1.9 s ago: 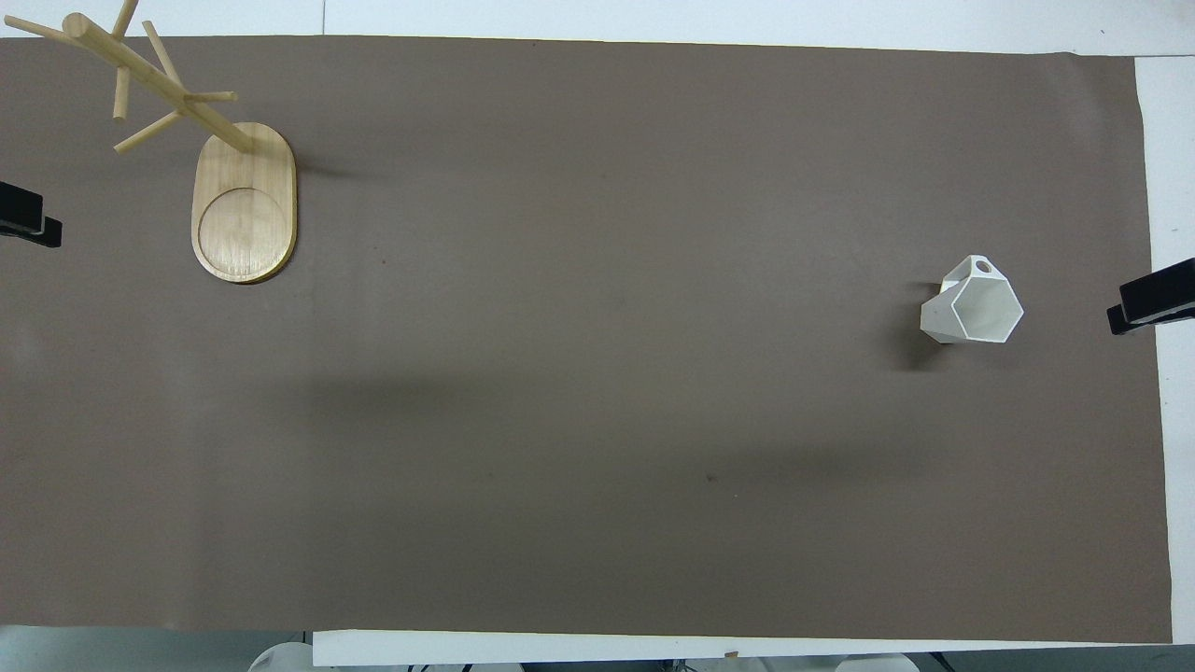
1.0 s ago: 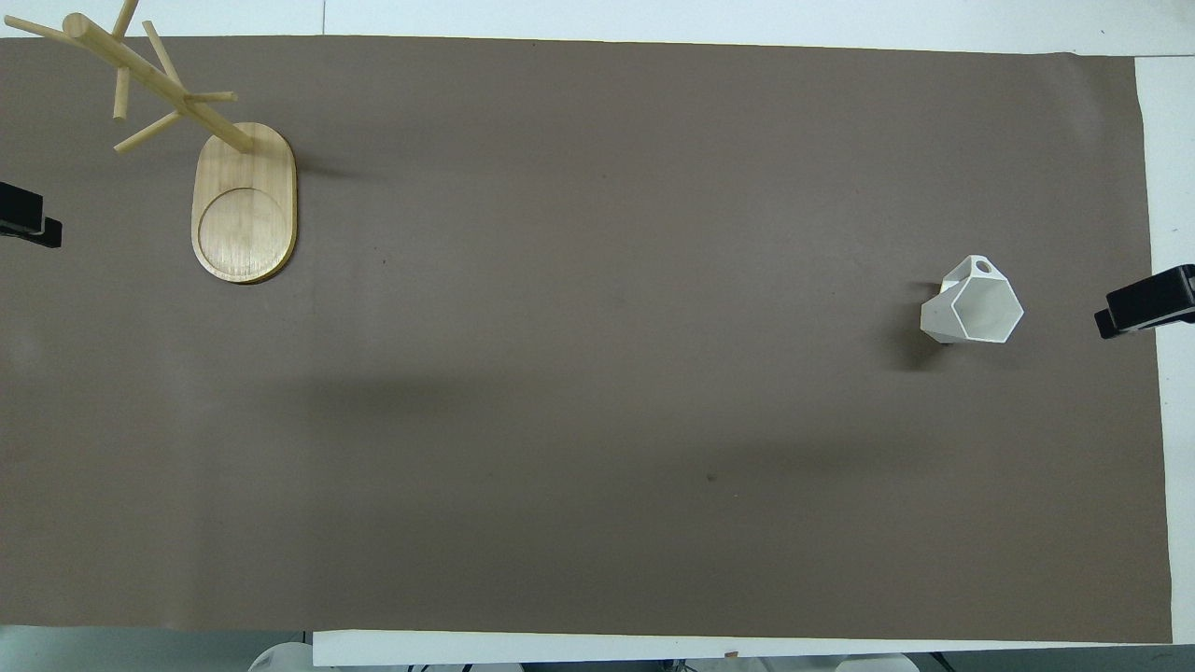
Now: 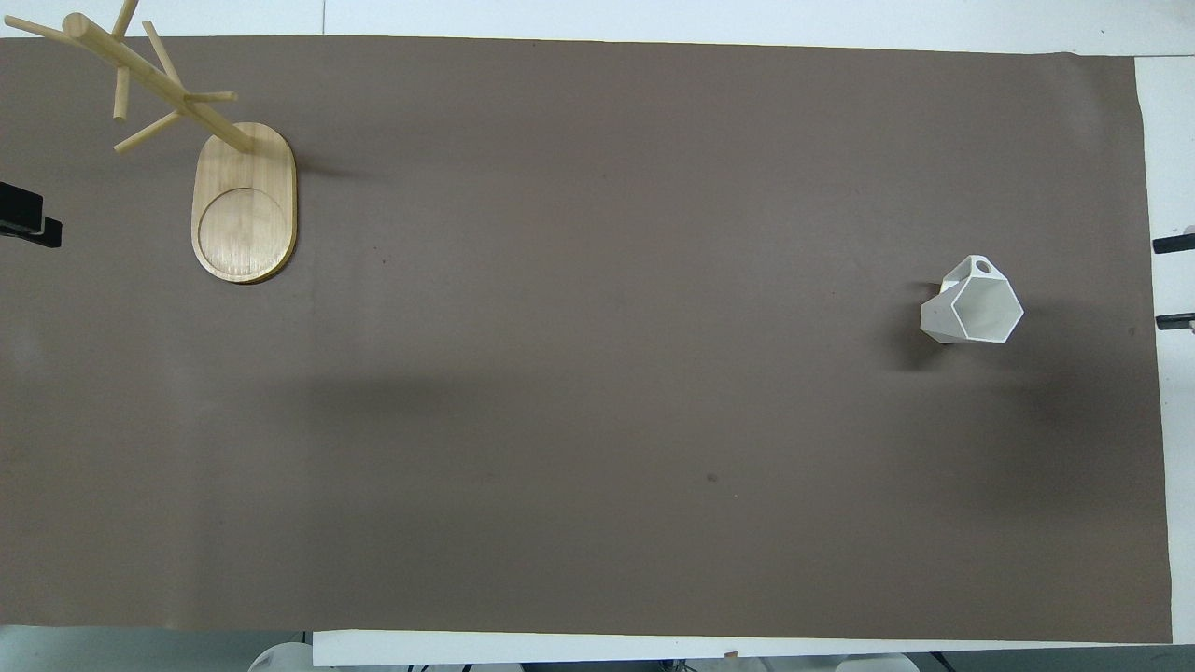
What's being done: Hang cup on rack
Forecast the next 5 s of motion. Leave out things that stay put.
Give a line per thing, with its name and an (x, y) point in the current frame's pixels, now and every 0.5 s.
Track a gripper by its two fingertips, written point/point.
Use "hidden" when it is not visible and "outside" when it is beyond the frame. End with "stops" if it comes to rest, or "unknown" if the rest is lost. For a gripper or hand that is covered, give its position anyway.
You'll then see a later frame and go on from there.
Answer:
white faceted cup: (973, 304) (973, 304) (973, 304) (973, 304) (973, 304) (973, 304) (973, 304) (963, 297) (888, 245) (758, 204) (652, 196)
robot's left gripper: (47, 234)/outside (47, 234)/outside (47, 234)/outside (47, 235)/outside (47, 235)/outside (48, 237)/outside (51, 238)/outside (52, 237)/outside (111, 220)/(4, 234) (372, 208)/(279, 253) (559, 214)/(484, 265)
robot's right gripper: (1148, 250)/(1152, 320) (1053, 249)/(1059, 316) (993, 259)/(999, 325) (975, 278)/(983, 343) (971, 284)/(979, 350) (958, 285)/(967, 351) (947, 286)/(956, 350) (930, 286)/(937, 339) (901, 256)/(910, 311) (724, 193)/(728, 250) (623, 181)/(620, 239)

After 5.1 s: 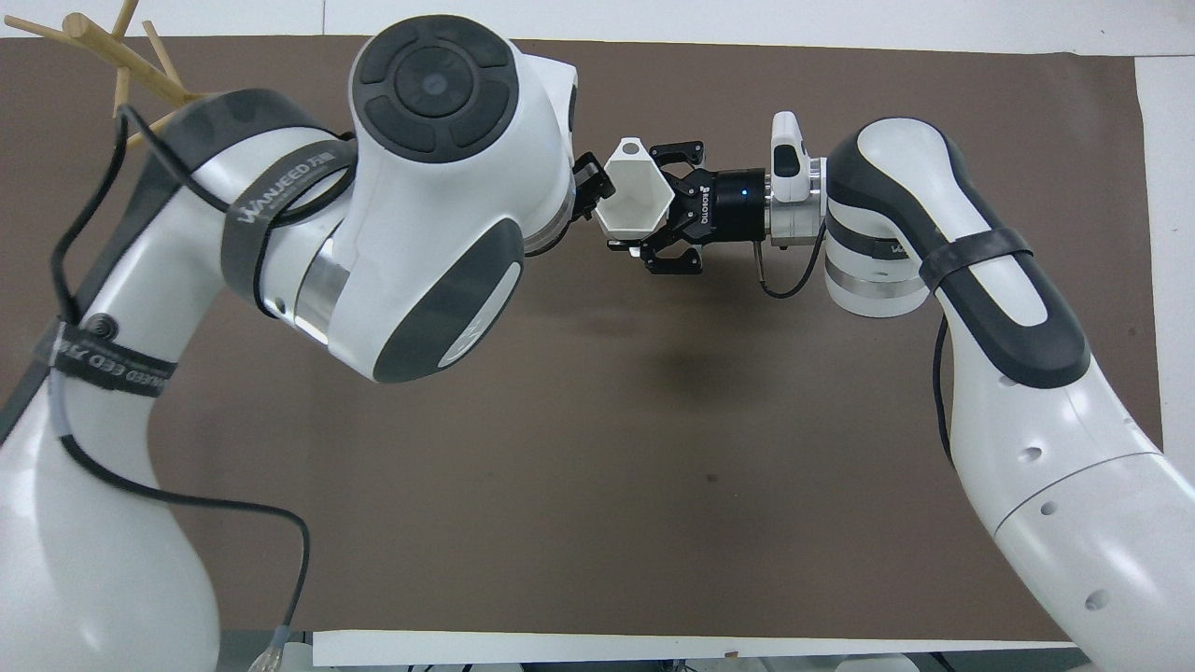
white faceted cup: (633, 194) (626, 198) (624, 198) (624, 198) (618, 185) (568, 129) (476, 105) (386, 97) (329, 97) (300, 116) (264, 121)
robot's left gripper: (577, 208)/(504, 259) (597, 184)/(529, 233) (605, 210)/(570, 233) (591, 217)/(589, 218) (595, 208)/(592, 209) (549, 155)/(547, 157) (447, 138)/(445, 140) (346, 123)/(345, 125) (315, 134)/(314, 136) (283, 152)/(283, 154) (249, 157)/(248, 159)
robot's right gripper: (612, 181)/(610, 239) (606, 183)/(603, 241) (605, 181)/(601, 239) (606, 180)/(602, 238) (627, 166)/(623, 240) (767, 182)/(772, 253) (926, 205)/(931, 282) (1074, 240)/(1042, 315) (1184, 291)/(1100, 327) outside/(1141, 320) outside/(1129, 323)

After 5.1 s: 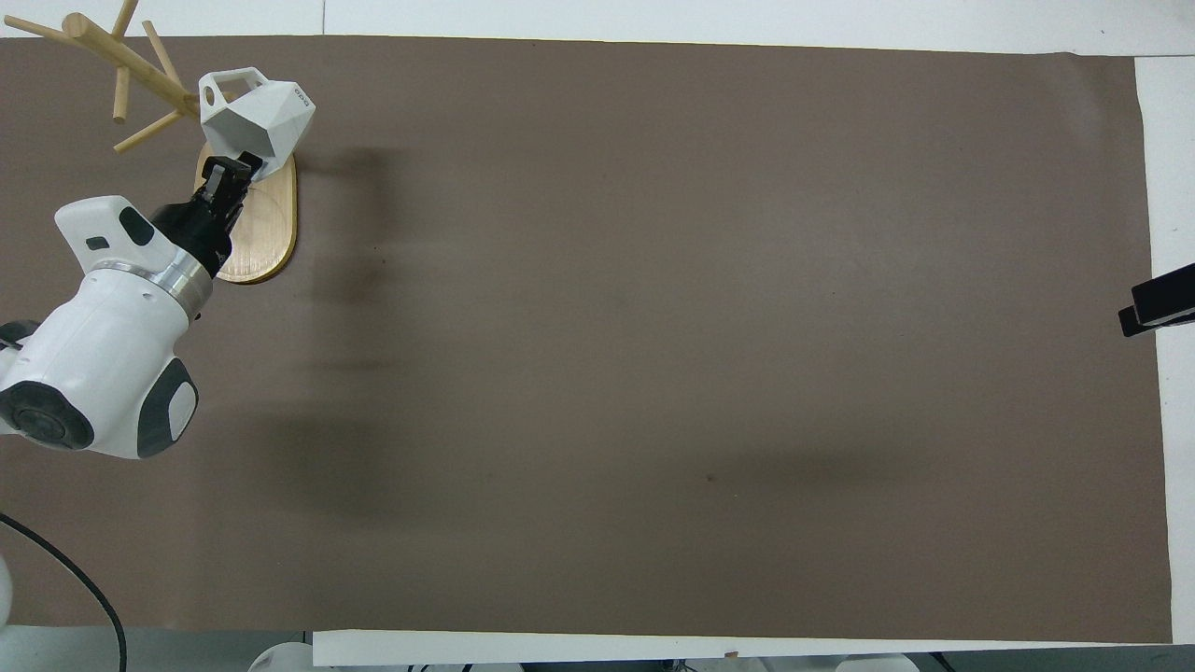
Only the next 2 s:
white faceted cup: (258, 121) (246, 127) (237, 129) stops
robot's left gripper: (248, 157)/(248, 159) (236, 164)/(235, 166) (227, 164)/(227, 166) (198, 160)/(188, 204) (130, 183)/(102, 259)

